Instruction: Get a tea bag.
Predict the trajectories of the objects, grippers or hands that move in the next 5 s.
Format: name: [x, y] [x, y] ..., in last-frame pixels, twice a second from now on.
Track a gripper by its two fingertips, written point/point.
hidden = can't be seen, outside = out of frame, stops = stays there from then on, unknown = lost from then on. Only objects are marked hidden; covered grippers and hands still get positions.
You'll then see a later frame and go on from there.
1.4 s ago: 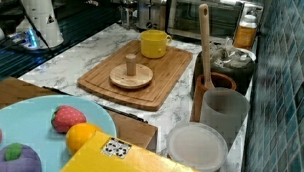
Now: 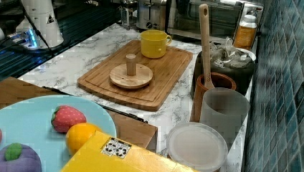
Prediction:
black robot gripper: outside outside outside [211, 24]/[241, 18] [206, 32]/[237, 27] [208, 36]/[237, 32] [213, 38]/[234, 35] [218, 41]/[231, 39] [224, 43]/[228, 43] outside outside

